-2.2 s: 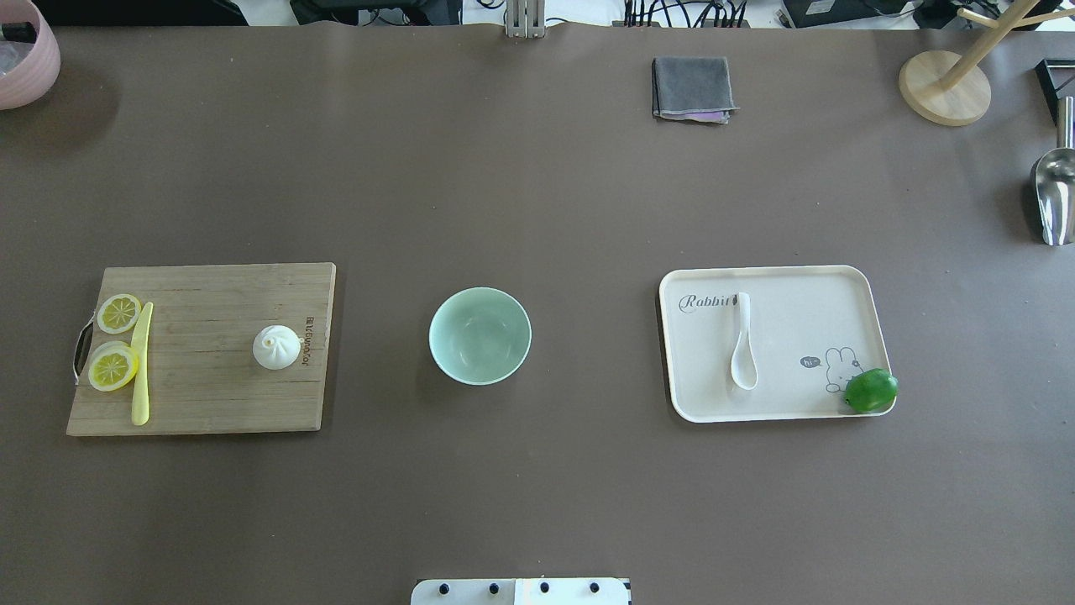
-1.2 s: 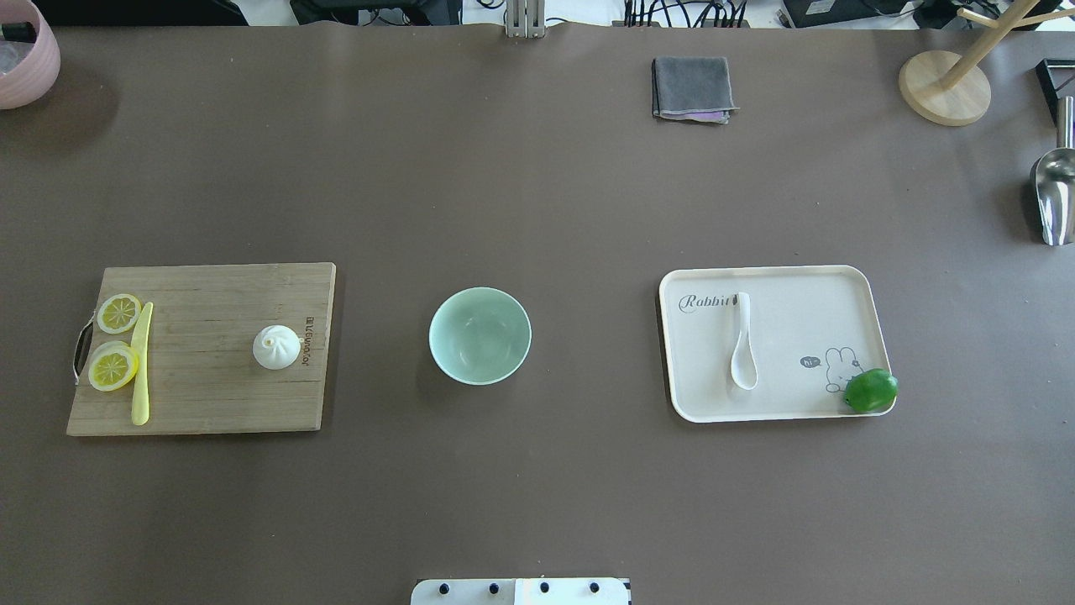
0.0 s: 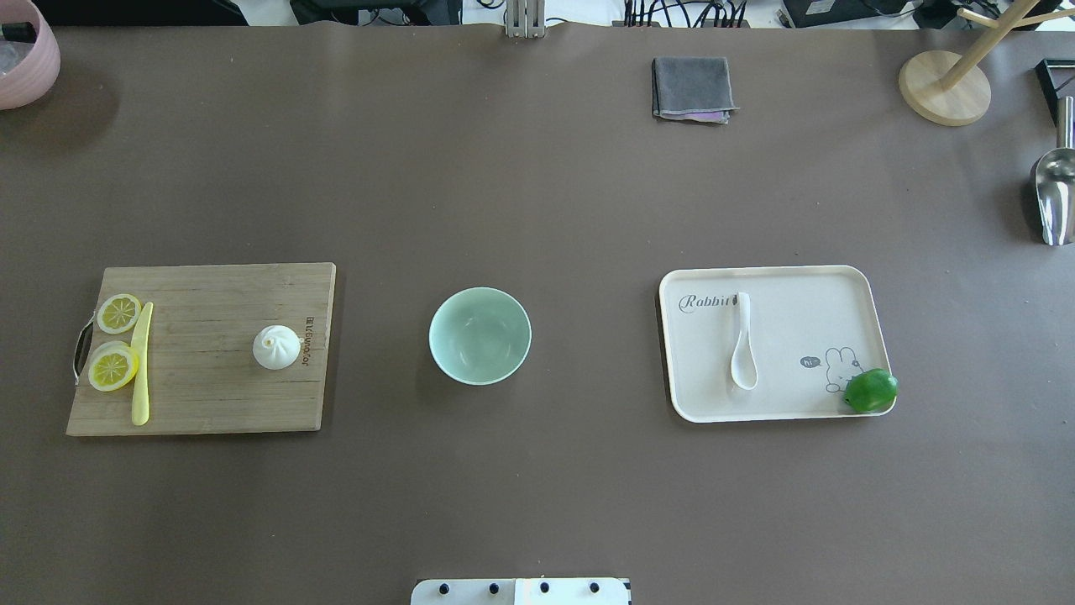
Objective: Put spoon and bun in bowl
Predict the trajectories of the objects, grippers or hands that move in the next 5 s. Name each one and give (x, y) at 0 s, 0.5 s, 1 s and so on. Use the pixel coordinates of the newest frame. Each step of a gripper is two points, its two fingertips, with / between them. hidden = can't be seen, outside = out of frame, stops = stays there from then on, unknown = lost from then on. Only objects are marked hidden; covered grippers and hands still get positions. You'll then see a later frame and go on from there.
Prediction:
white ceramic spoon: (742, 346) (742, 346) (742, 346) (742, 346) (742, 346) (742, 346) (742, 346) (739, 344) (731, 340) (724, 336) (694, 325)
robot's left gripper: outside outside outside (22, 137)/(70, 143) (183, 184)/(242, 182) (209, 204)/(268, 203) (211, 206)/(270, 205) (210, 207)/(269, 206) (209, 208)/(268, 207) (209, 208)/(268, 207) (211, 234)/(270, 237)
robot's right gripper: outside outside (1032, 176)/outside (935, 173)/(984, 168) (851, 202)/(904, 204) (756, 263)/(813, 272) (720, 306)/(777, 311) (717, 320)/(765, 323) (722, 327)/(753, 329) (727, 319)/(731, 319) (692, 296)/(697, 296)

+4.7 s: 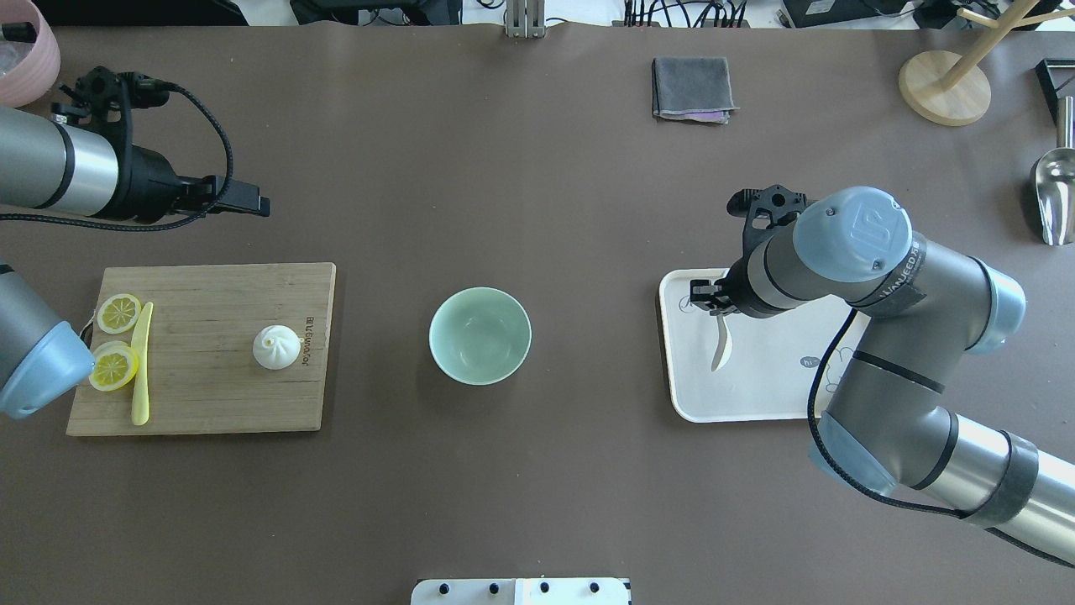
white ceramic spoon: (721, 334) (671, 318) (627, 310) (590, 318) (556, 330) (509, 316) (483, 306) (480, 316) (480, 326) stops
white steamed bun: (277, 346) (277, 346) (277, 346) (277, 346) (278, 345) (285, 332) (288, 320) (309, 307) (368, 296) (462, 315) (485, 342)
robot's left gripper: (207, 210)/(266, 210) (220, 269)/(279, 276) (235, 323)/(293, 334) (242, 333)/(296, 345) (268, 335)/(283, 338) (280, 321)/(288, 323) (281, 312)/(286, 312) (292, 299)/(297, 300) (370, 277)/(375, 277) (456, 305)/(461, 305) (460, 319)/(486, 317)
robot's right gripper: (715, 309)/(720, 309) (669, 285)/(674, 286) (619, 276)/(624, 277) (579, 284)/(584, 284) (546, 296)/(551, 297) (503, 280)/(508, 281) (489, 264)/(494, 265) (472, 272)/(497, 277) (493, 227)/(559, 244) (620, 211)/(686, 220) (689, 198)/(755, 207)

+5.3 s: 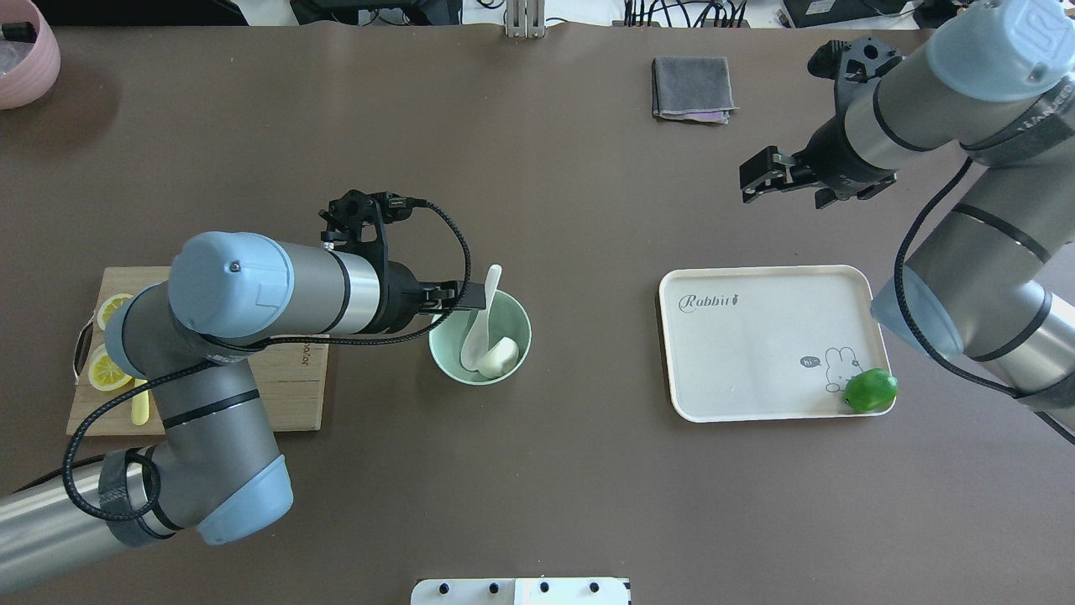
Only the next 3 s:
robot's left gripper: (428, 302)/(478, 299) (328, 221)/(388, 237) (176, 154)/(240, 178) (14, 134)/(89, 154) outside outside outside
robot's right gripper: (749, 196)/(815, 201) (917, 197)/(980, 183) (1069, 212)/outside outside outside outside outside

